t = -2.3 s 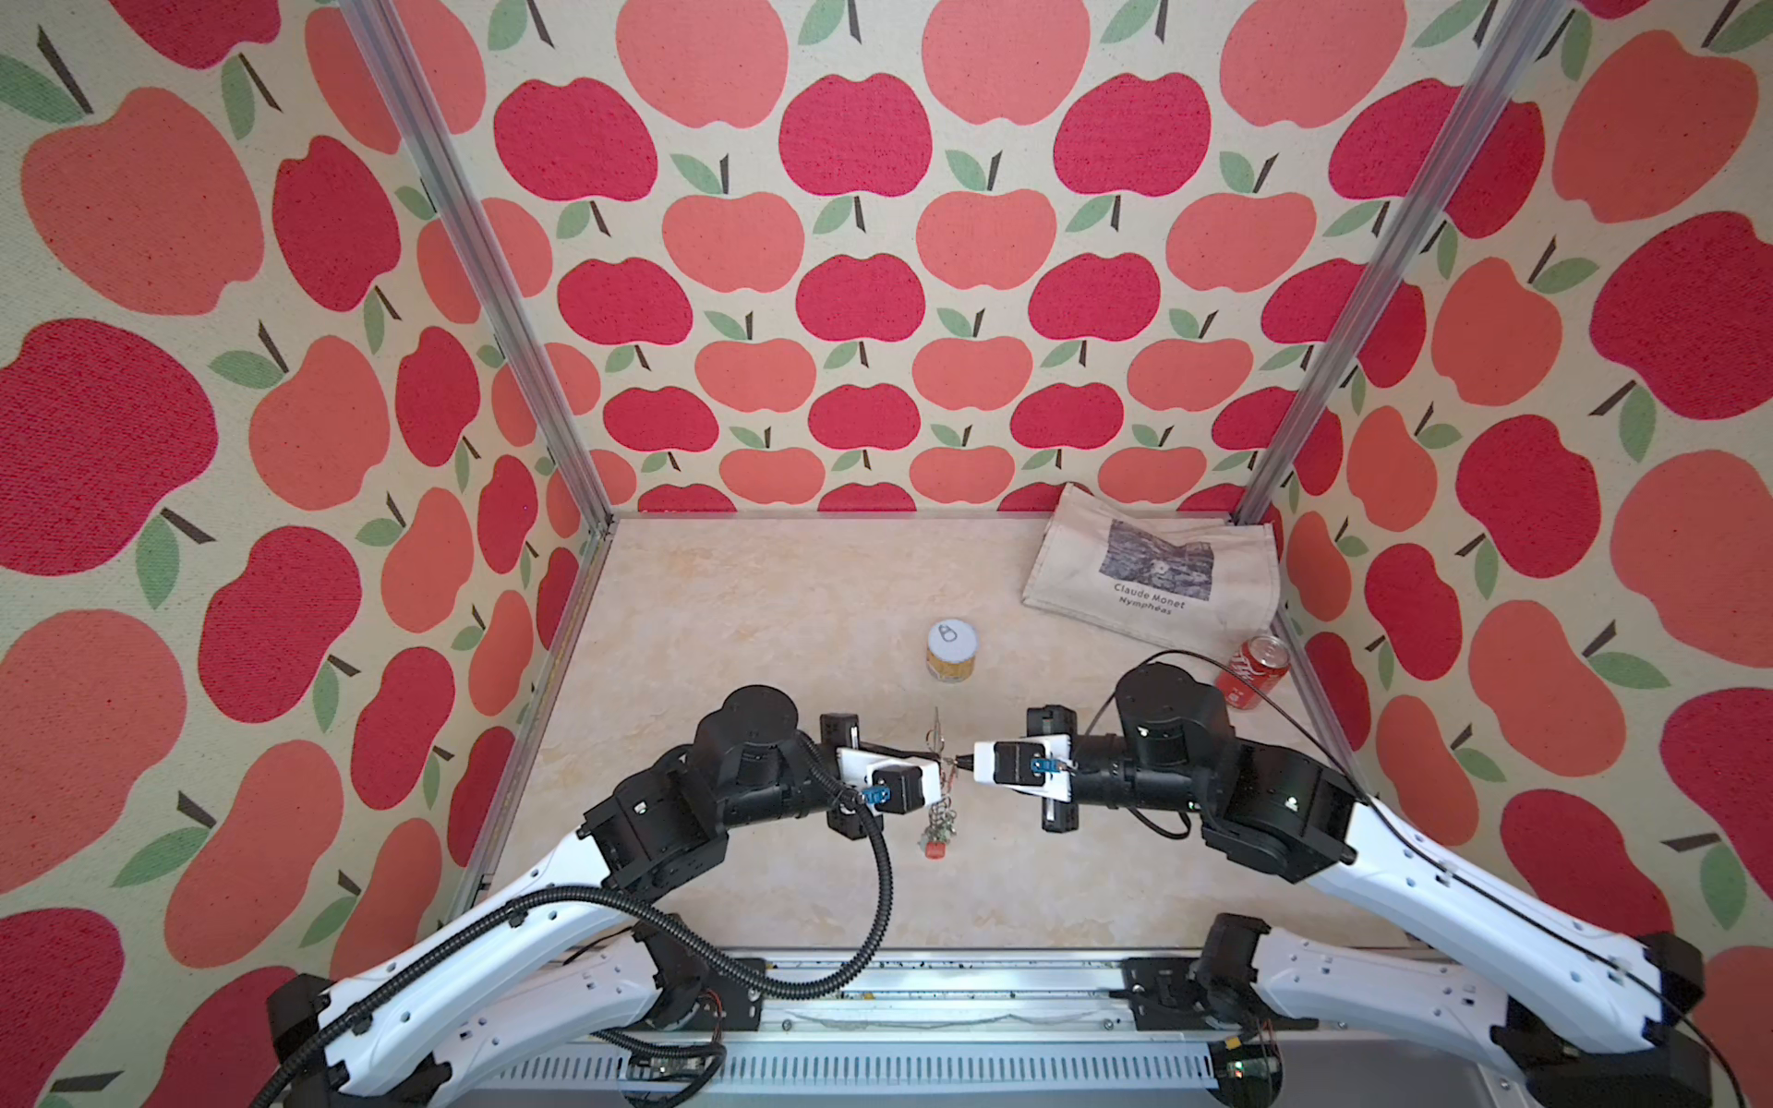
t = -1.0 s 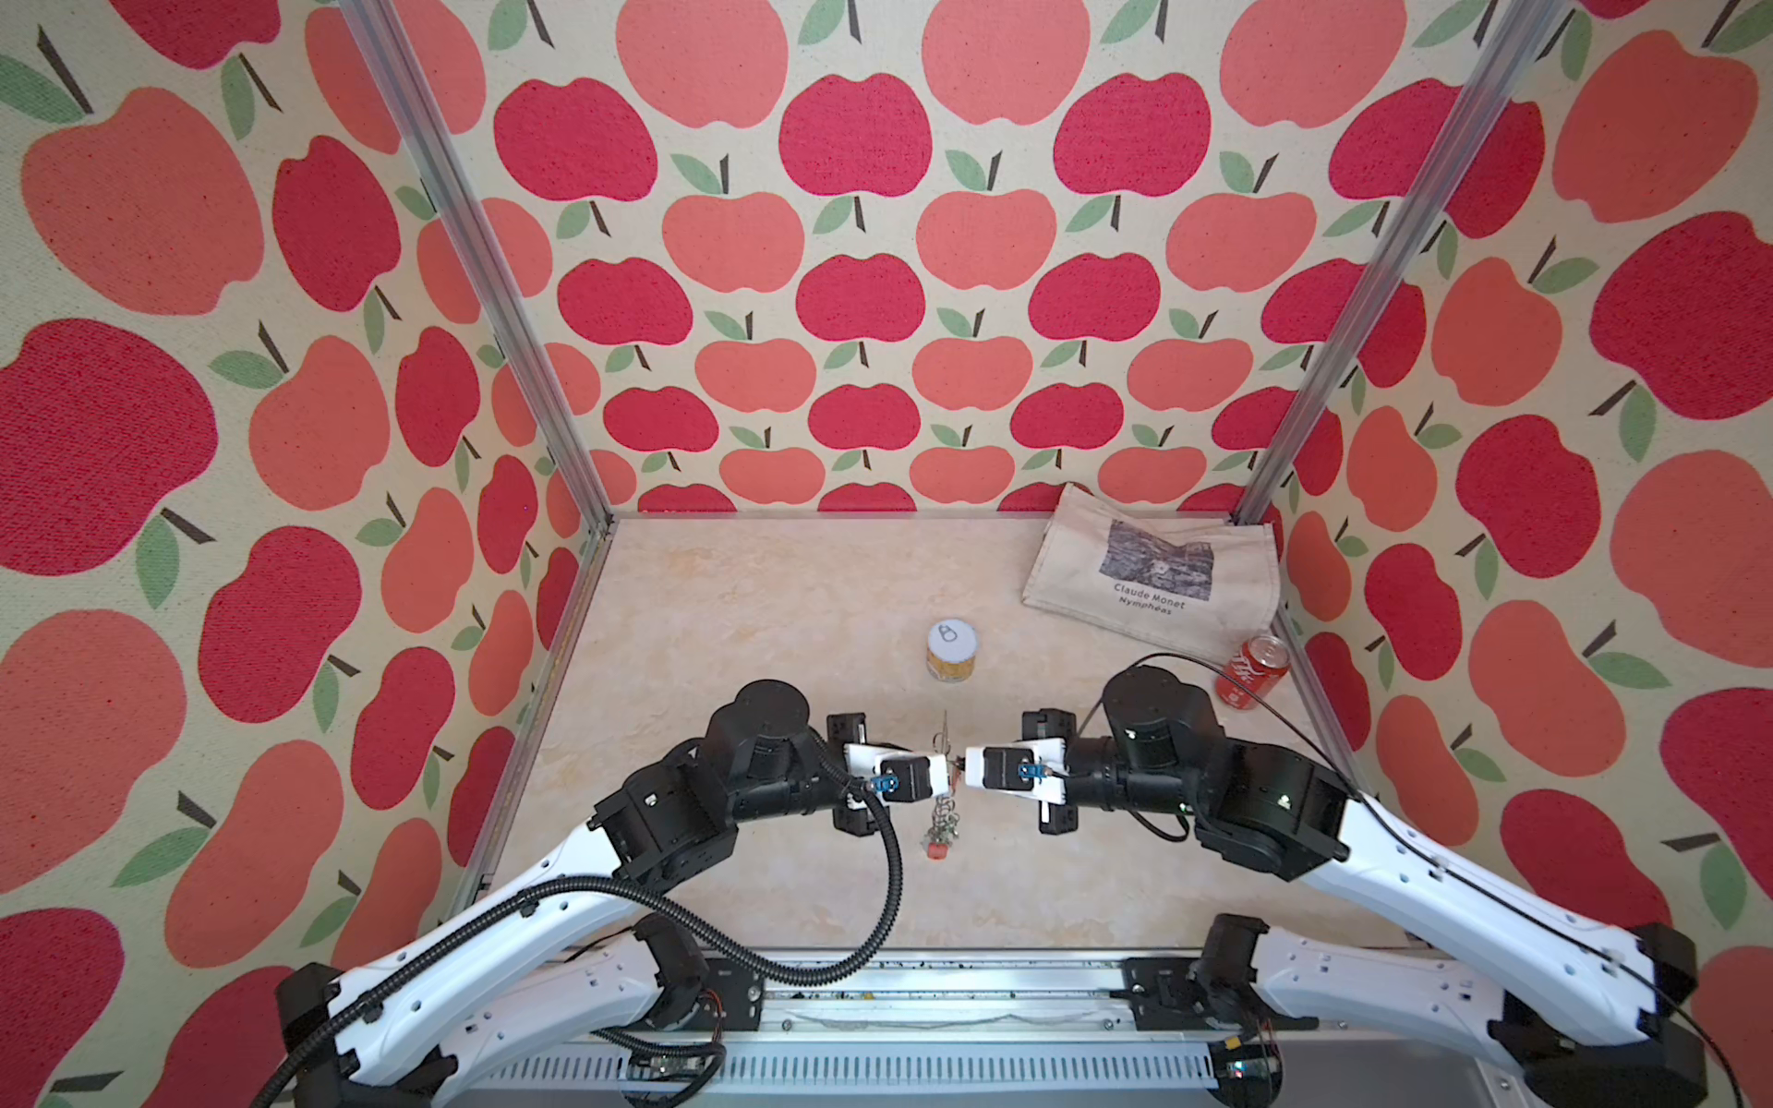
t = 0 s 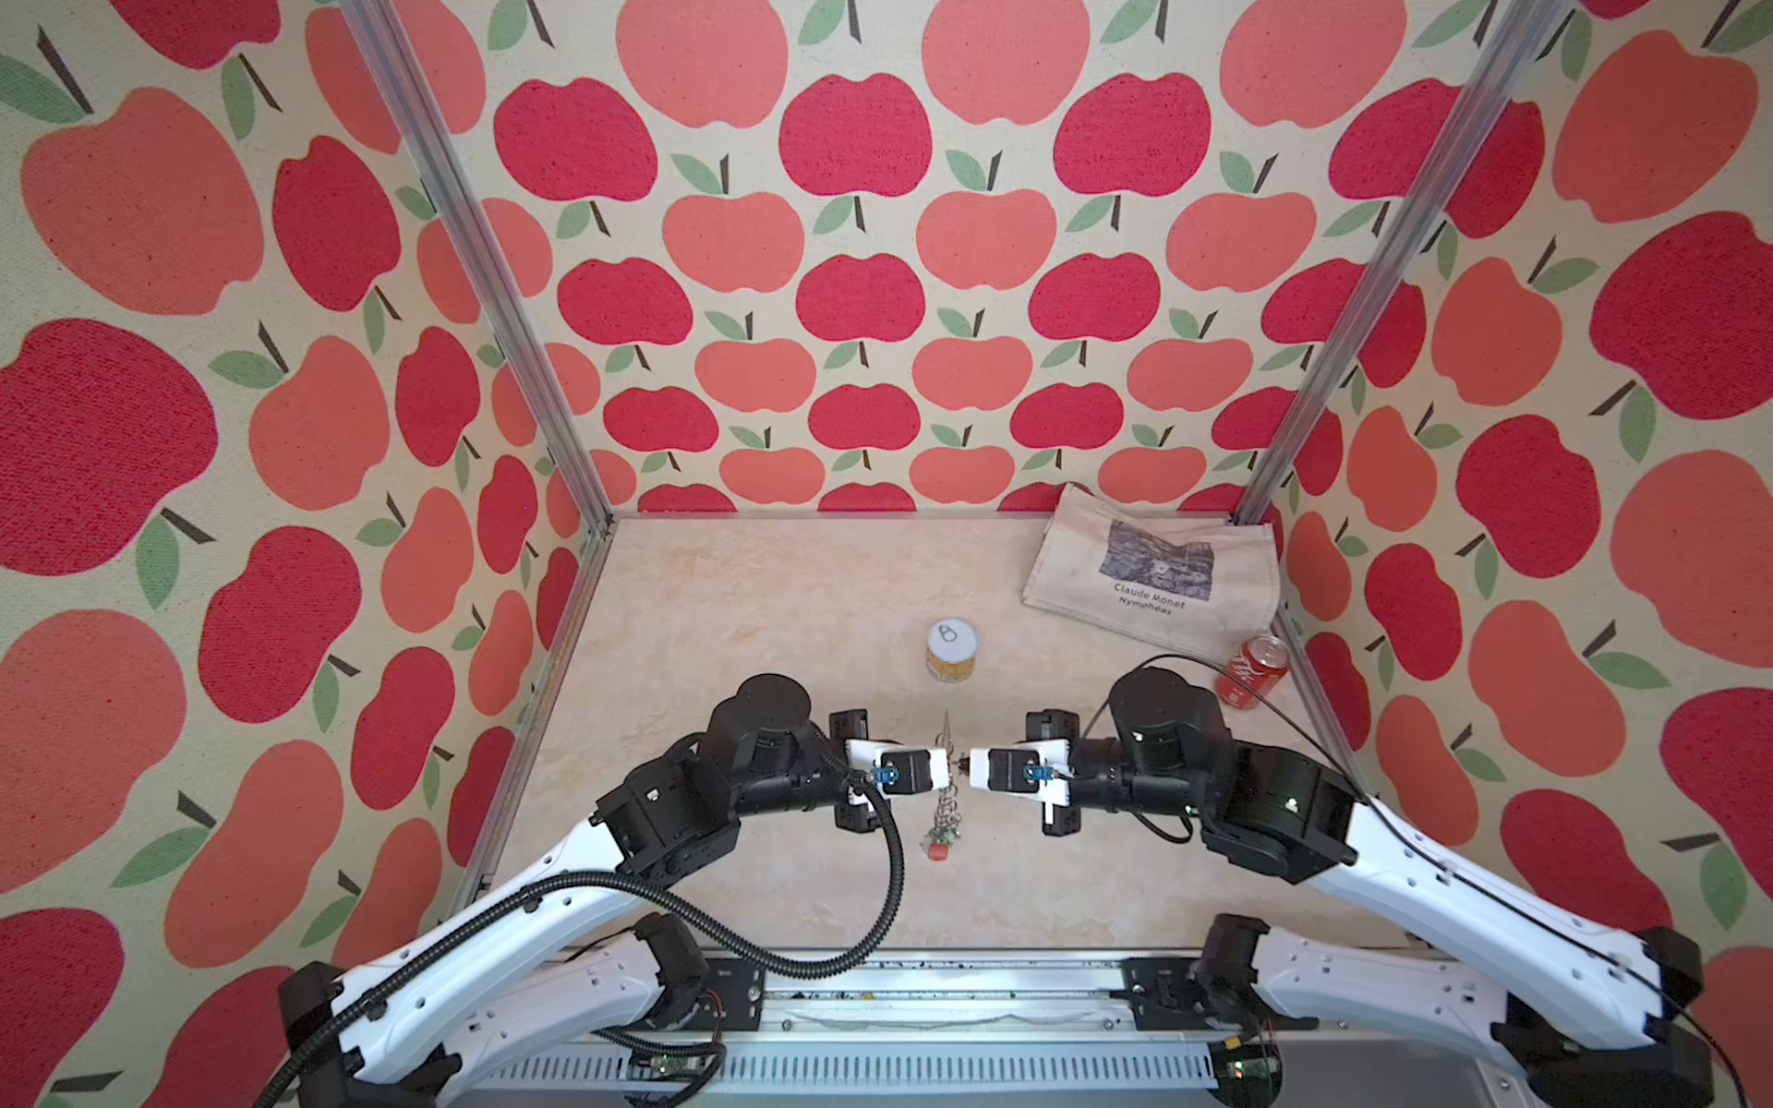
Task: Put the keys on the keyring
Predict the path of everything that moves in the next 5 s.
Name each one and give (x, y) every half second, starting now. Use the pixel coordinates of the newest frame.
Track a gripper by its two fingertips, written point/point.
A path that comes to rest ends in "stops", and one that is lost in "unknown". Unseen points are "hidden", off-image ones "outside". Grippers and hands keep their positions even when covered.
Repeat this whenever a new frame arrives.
red-headed key: (936, 848) (932, 849) (928, 850) (926, 850) (925, 849) (922, 850) (920, 850) (934, 812) (931, 845) (956, 861) (950, 847)
robot's left gripper: (943, 758)/(943, 759) (939, 757)/(939, 758) (936, 758)/(936, 759) (933, 754)/(934, 756) (930, 752)/(930, 753) (929, 751)/(929, 752) (928, 745)/(928, 746) (929, 724)/(929, 725) (938, 733)/(938, 734) (952, 741)/(952, 742) (952, 738)/(952, 739)
robot's right gripper: (963, 766)/(963, 765) (960, 768)/(960, 767) (958, 772)/(958, 771) (959, 771)/(959, 770) (957, 772)/(957, 771) (954, 771)/(954, 770) (951, 775)/(951, 768) (968, 799)/(968, 772) (991, 732)/(993, 712) (996, 736)/(996, 731) (978, 755)/(977, 749)

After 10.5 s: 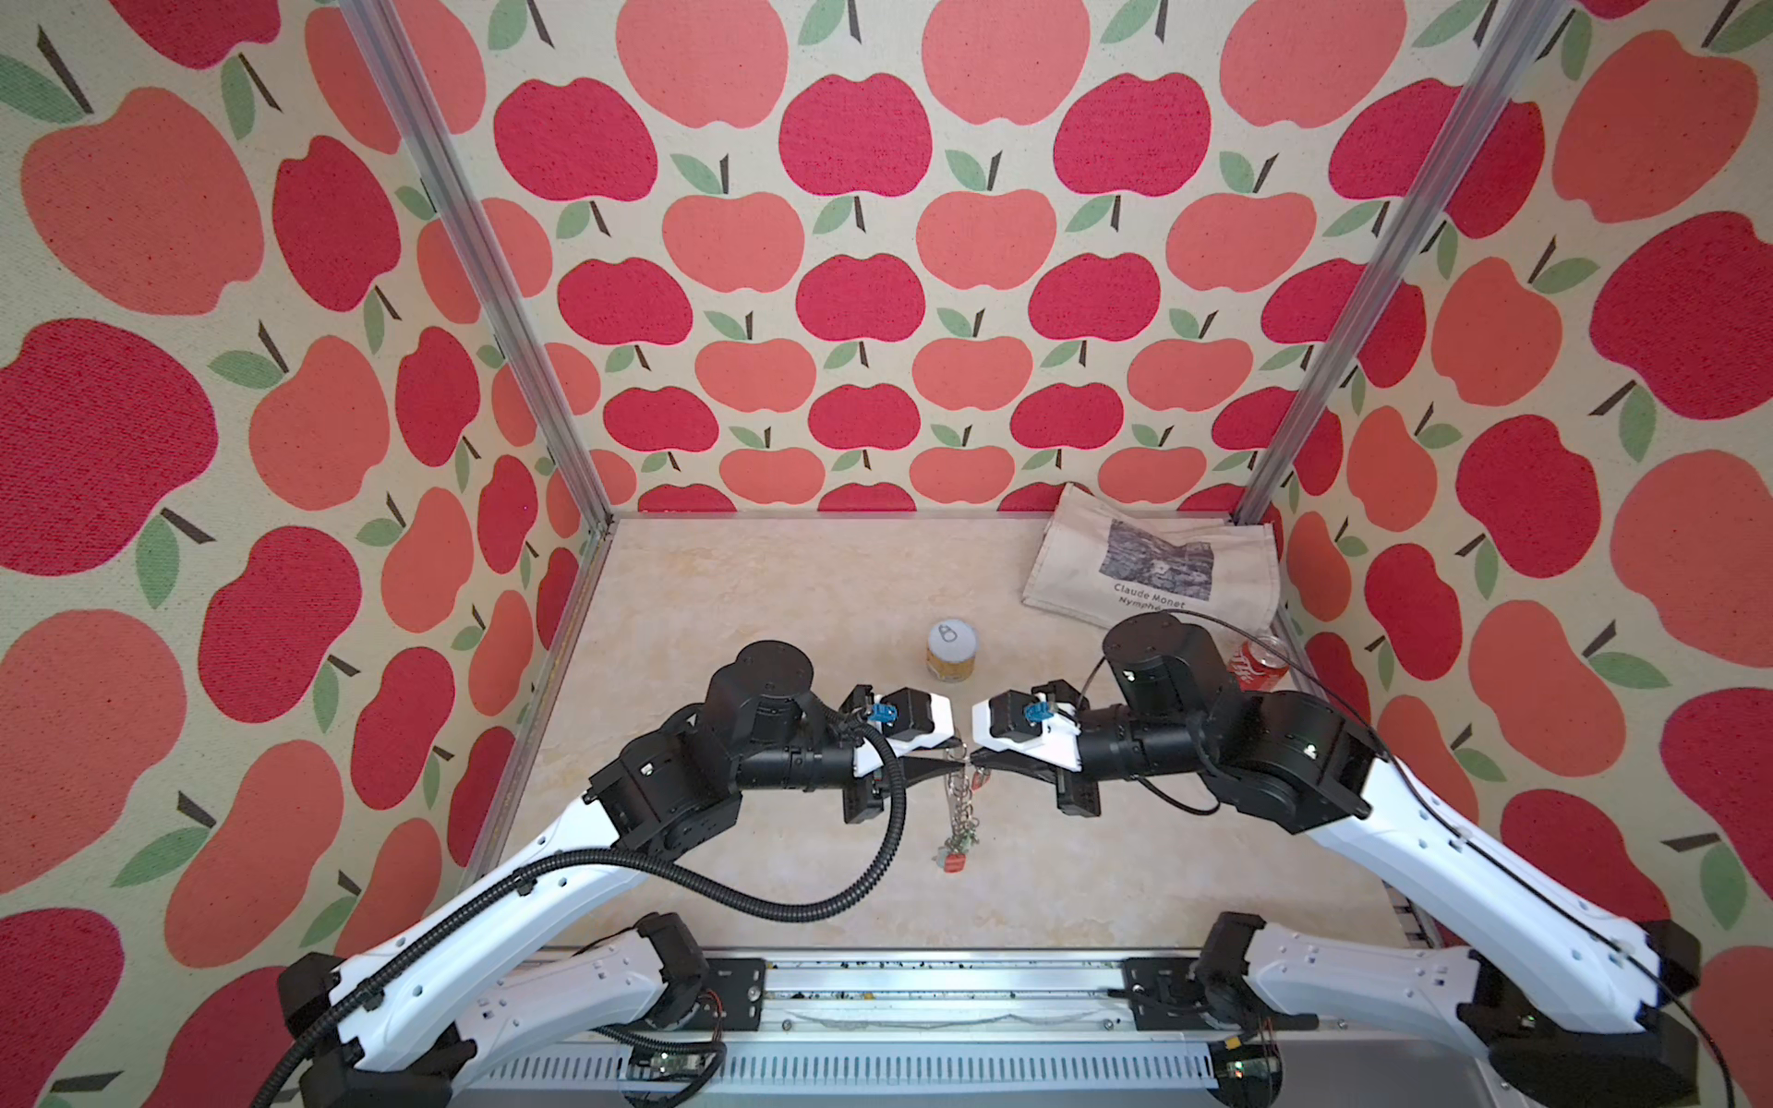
red-headed key: (978, 778) (979, 776) (980, 774) (969, 765) (966, 756) (970, 753) (966, 755) stops
red-headed key: (953, 856) (953, 852) (953, 849) (943, 848) (948, 844) (949, 829) (939, 837) (904, 827) (935, 822) stops
robot's left gripper: (958, 745)/(961, 765) (964, 750)/(965, 764) (966, 757)/(967, 760) (957, 754)/(957, 755) (952, 733)/(952, 734) (955, 729)/(955, 730) (954, 725)/(955, 726) (953, 727)/(953, 728) (952, 714)/(952, 715) stops
robot's right gripper: (975, 760)/(975, 759) (976, 760)/(976, 758) (977, 759)/(977, 758) (983, 761)/(983, 735) (982, 744)/(982, 723) (976, 739)/(975, 722) (972, 735)/(972, 734) (965, 744)/(964, 743) (962, 754)/(961, 737) (985, 739)/(984, 721) (969, 720)/(969, 707)

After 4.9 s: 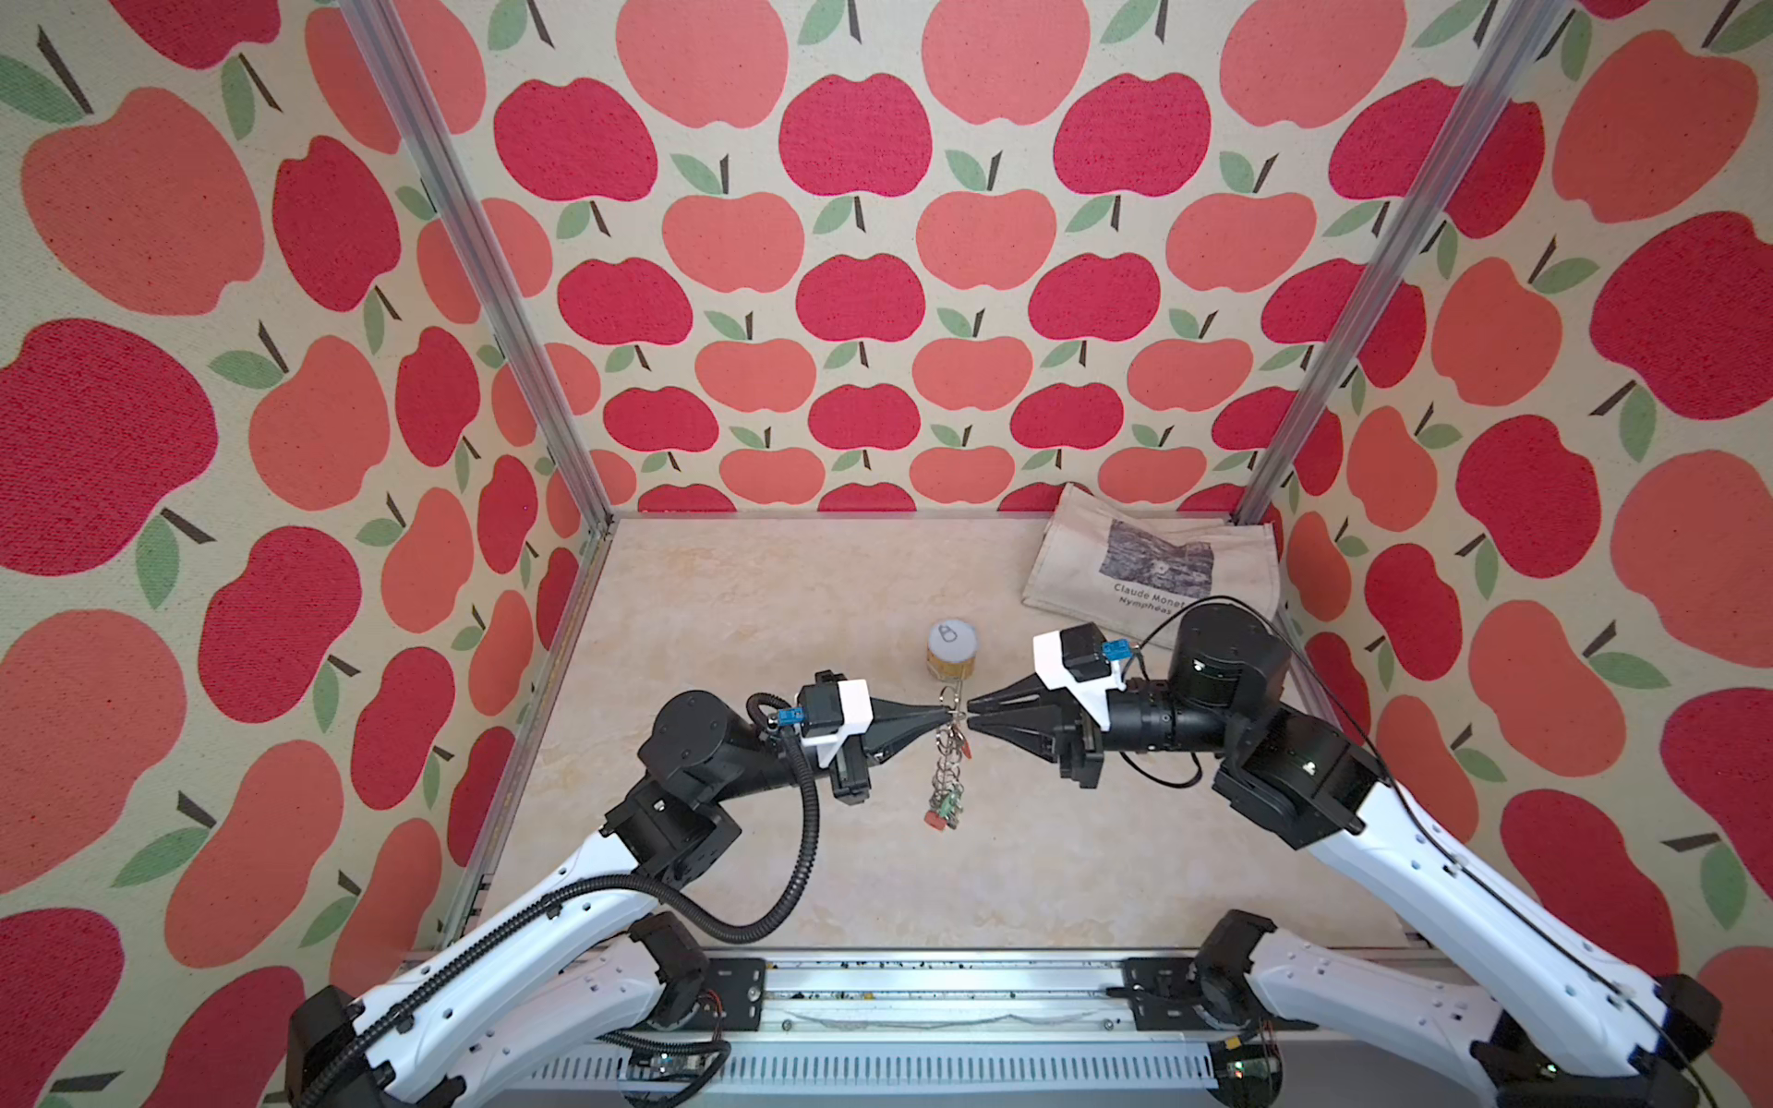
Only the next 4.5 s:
red-headed key: (936, 817) (943, 822) (946, 821) (949, 823) (945, 825) (947, 826) (962, 831) (949, 831) (956, 830) (961, 847)
robot's left gripper: (949, 711)/(949, 712) (951, 710)/(951, 711) (953, 712)/(953, 714) (953, 712)/(953, 713) (953, 712)/(953, 713) (951, 715)/(952, 719) (932, 668)/(944, 706) (952, 711)/(957, 732) (965, 718)/(968, 734) (971, 718)/(974, 733)

